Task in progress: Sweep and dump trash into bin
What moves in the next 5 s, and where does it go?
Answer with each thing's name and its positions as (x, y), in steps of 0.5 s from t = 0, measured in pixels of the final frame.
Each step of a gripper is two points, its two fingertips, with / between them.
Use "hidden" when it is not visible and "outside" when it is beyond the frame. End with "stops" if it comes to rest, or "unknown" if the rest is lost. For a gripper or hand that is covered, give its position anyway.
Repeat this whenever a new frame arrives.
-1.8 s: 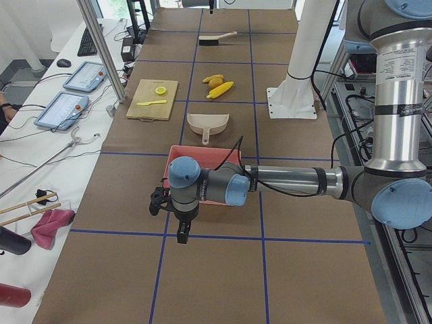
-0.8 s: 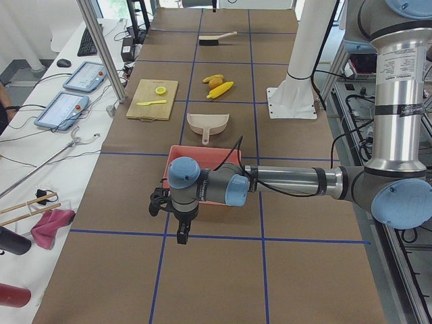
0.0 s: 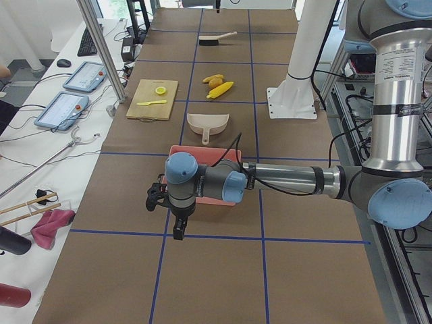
robot's left gripper: (181, 236)/(187, 213) (174, 211)/(181, 189) (163, 173)/(172, 154) (181, 143)/(194, 128) (183, 129)/(199, 120) (194, 116)/(212, 112) (204, 122)/(222, 121) (198, 130)/(216, 130) (194, 139)/(212, 138) (194, 140)/(211, 139) (197, 141)/(208, 140)
robot's right gripper: (222, 17)/(223, 12) (221, 17)/(221, 11) (222, 18)/(222, 13) (222, 18)/(223, 13) (224, 30)/(226, 25) (229, 37)/(231, 31) (232, 41)/(233, 34) (232, 41)/(233, 37) (233, 41)/(233, 39) (231, 38)/(231, 36) (229, 34)/(229, 33)

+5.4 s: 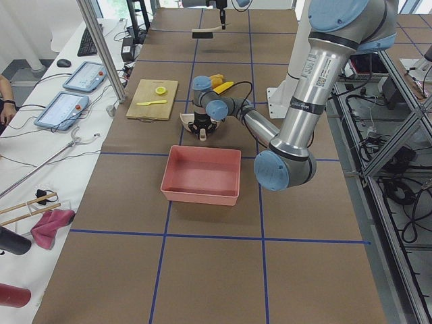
beige dustpan: (201, 123) (204, 118) (207, 112) (210, 108) (212, 108) stops
hand brush with black bristles: (209, 32) (215, 33) (222, 34) (228, 37) (230, 46) (232, 55) (231, 65) (232, 73) (232, 82) (233, 87) (234, 89)
yellow corn cob: (220, 90) hidden hidden hidden hidden hidden hidden hidden hidden hidden (219, 104)
toy ginger root: (213, 78) hidden hidden hidden hidden hidden hidden hidden (210, 90) (208, 95) (207, 99)
toy potato: (215, 83) hidden hidden hidden hidden hidden hidden hidden hidden hidden (209, 103)
robot's left gripper: (199, 138)/(206, 138) (197, 127)/(204, 127) (203, 122)/(209, 122) (207, 119)/(213, 119) (209, 117)/(215, 117) stops
robot's right gripper: (227, 33)/(228, 32) (230, 31)/(230, 30) (239, 28)/(239, 28) (246, 35)/(246, 35) (247, 46)/(247, 45) (247, 56)/(247, 55) (243, 65)/(243, 64) (242, 73)/(241, 72) (248, 83)/(248, 82) (252, 88)/(251, 86) (252, 91)/(251, 89)

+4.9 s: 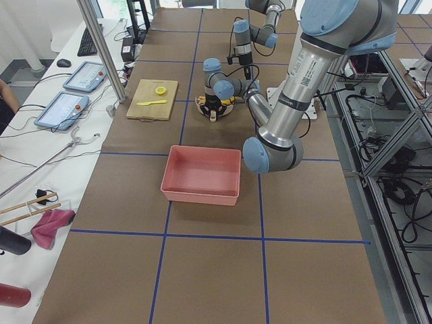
beige dustpan: (214, 107) (214, 107) (214, 107) (214, 107) (213, 106) (211, 105) (210, 104) (209, 104) (208, 103) (205, 100) (202, 96)
hand brush with black bristles: (234, 90) (235, 85) (236, 80) (237, 75) (239, 76) (241, 76) (243, 78) (242, 81) (241, 85) (237, 81) (232, 74)
toy ginger root: (207, 99) (207, 100) (207, 100) (207, 101) (206, 100) (205, 99) (204, 98) (202, 97) (201, 96) (199, 93) (197, 89)
toy potato: (209, 103) (209, 103) (209, 103) (209, 103) (207, 102) (206, 101) (204, 100) (203, 100) (202, 99) (200, 97) (197, 94)
robot's left gripper: (211, 120)/(216, 120) (211, 120)/(216, 120) (211, 119)/(216, 120) (210, 120)/(216, 120) (209, 119)/(215, 120) (209, 115)/(215, 116) (209, 113)/(215, 114) stops
robot's right gripper: (252, 90)/(251, 89) (251, 90)/(251, 89) (250, 81)/(250, 79) (250, 75)/(250, 74) (253, 75)/(253, 74) (258, 77)/(258, 75) (258, 79)/(259, 77) (257, 84)/(257, 81) (255, 88)/(256, 86) (253, 86)/(254, 84) (249, 79)/(250, 77)

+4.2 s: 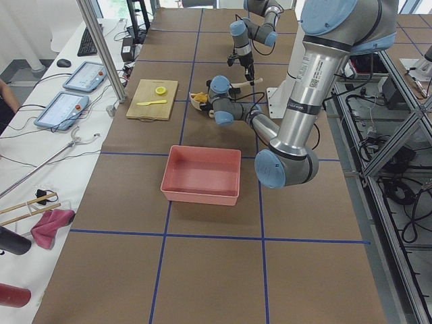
beige dustpan: (207, 103) (204, 99) (201, 95) (199, 91) (192, 86) (186, 84) (181, 86) (175, 88) (176, 99) (179, 112) (182, 125)
hand brush with black bristles: (240, 86) (235, 79) (231, 71) (226, 64) (219, 54) (215, 46) (217, 42) (220, 39) (218, 40) (215, 41) (212, 43)
yellow corn cob: hidden hidden hidden (210, 83) (205, 78) (200, 75) (194, 76) (188, 76) (186, 86) (185, 99) (185, 111)
toy ginger root: (200, 96) (198, 92) (196, 88) (194, 84) (186, 79) (179, 76) (174, 78) (168, 80) (167, 92) (167, 108) (167, 123)
toy potato: (201, 99) (199, 96) (197, 93) (195, 89) (188, 85) (182, 83) (177, 85) (172, 87) (173, 100) (176, 116) (178, 132)
robot's left gripper: (208, 113)/(213, 113) (207, 112)/(213, 112) (207, 110)/(213, 110) (203, 105)/(209, 106) (201, 102)/(207, 102) (191, 99)/(197, 99) (187, 100)/(193, 99) (188, 104)/(195, 102) (194, 112)/(200, 109) (200, 123)/(205, 119) (207, 142)/(211, 137)
robot's right gripper: (255, 88)/(256, 86) (252, 84)/(253, 82) (248, 76)/(250, 74) (243, 66)/(245, 64) (238, 56)/(239, 55) (233, 45)/(233, 43) (239, 36)/(238, 34) (239, 38)/(238, 36) (233, 43)/(233, 41) (230, 46)/(230, 44) (229, 46)/(229, 45)

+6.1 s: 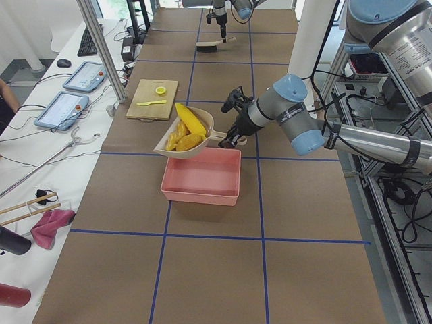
beige dustpan: (191, 134) (202, 141) (214, 148) (223, 154) (230, 159) (238, 165) (242, 167) (241, 166) (228, 155) (208, 127) (208, 118)
yellow corn cob: (190, 119) (200, 128) (210, 136) (217, 143) (218, 153) (215, 166) (223, 172) (229, 176) stops
toy ginger root: (175, 136) (187, 144) (198, 153) (206, 160) (206, 169) (200, 183) (192, 182) (186, 182) stops
toy potato: (189, 142) (200, 150) (211, 158) (219, 165) (218, 171) (211, 180) (203, 186) (198, 190) stops
robot's left gripper: (219, 146)/(223, 140) (230, 151)/(233, 145) (242, 155)/(244, 148) (250, 158)/(251, 151) (255, 160)/(257, 153) (260, 163)/(263, 157) (265, 165)/(266, 159) (266, 161)/(268, 155) (252, 155)/(254, 149) (231, 131)/(235, 127) (228, 116)/(234, 113)
robot's right gripper: (228, 46)/(228, 41) (223, 37)/(224, 31) (227, 21)/(228, 16) (233, 15)/(234, 10) (233, 12)/(235, 6) (233, 8)/(234, 2) (231, 6)/(233, 0) (232, 6)/(233, 0) (231, 6)/outside (228, 8)/(229, 1) (225, 10)/(227, 4)

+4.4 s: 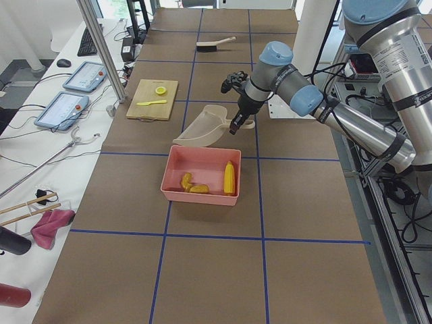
beige dustpan: (208, 128) (208, 119) (207, 111) (214, 110) (223, 112) (225, 112) stops
robot's left gripper: (232, 134)/(236, 129) (228, 116)/(235, 114) (218, 117)/(225, 117) (209, 117)/(216, 118) (220, 120)/(226, 121) (225, 123)/(231, 124) (224, 122)/(230, 122) (217, 119)/(232, 121) (195, 121)/(213, 120) (172, 134)/(189, 126) (177, 163)/(189, 147)

